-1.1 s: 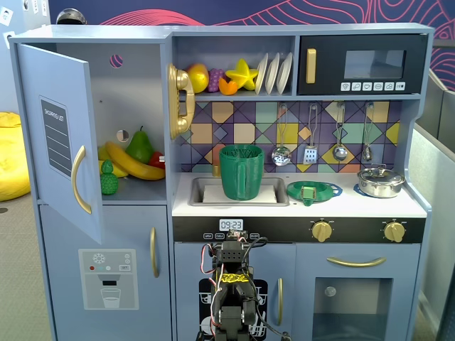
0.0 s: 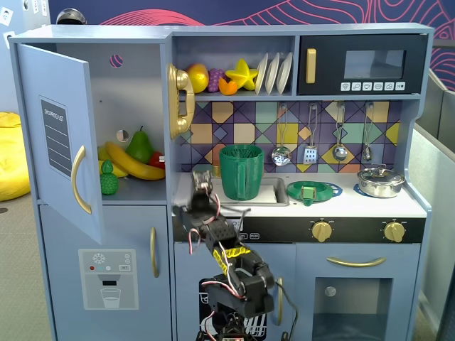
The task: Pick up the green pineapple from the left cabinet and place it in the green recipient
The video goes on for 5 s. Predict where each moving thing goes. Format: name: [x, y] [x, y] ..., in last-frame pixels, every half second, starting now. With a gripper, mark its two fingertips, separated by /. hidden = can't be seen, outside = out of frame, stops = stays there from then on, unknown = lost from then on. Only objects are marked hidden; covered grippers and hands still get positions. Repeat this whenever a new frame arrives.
green toy pineapple: [108, 179] [108, 179] [108, 179] [108, 179] [108, 179] [108, 179] [109, 178] [127, 175] [155, 171] [183, 166] hidden
gripper: [187, 191]/[180, 193] [156, 175]/[140, 180] [138, 168]/[119, 174] [129, 168]/[108, 174] [126, 169]/[107, 175] [123, 170]/[104, 175] [118, 169]/[99, 173] [116, 167]/[110, 168] [133, 163]/[126, 166] [187, 155]/[180, 157] [230, 120]/[223, 121]

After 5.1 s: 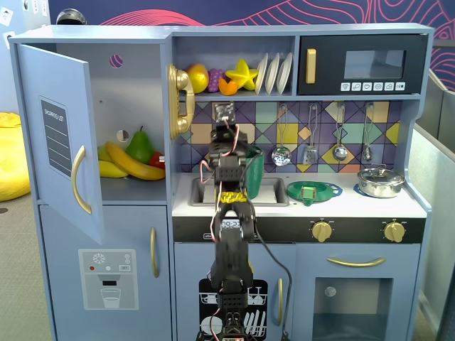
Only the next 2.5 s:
gripper: [234, 115]/[227, 116] [246, 122]/[235, 122] [246, 126]/[230, 127] [246, 215]/[233, 215] [243, 293]/[231, 292] [241, 297]/[230, 295]

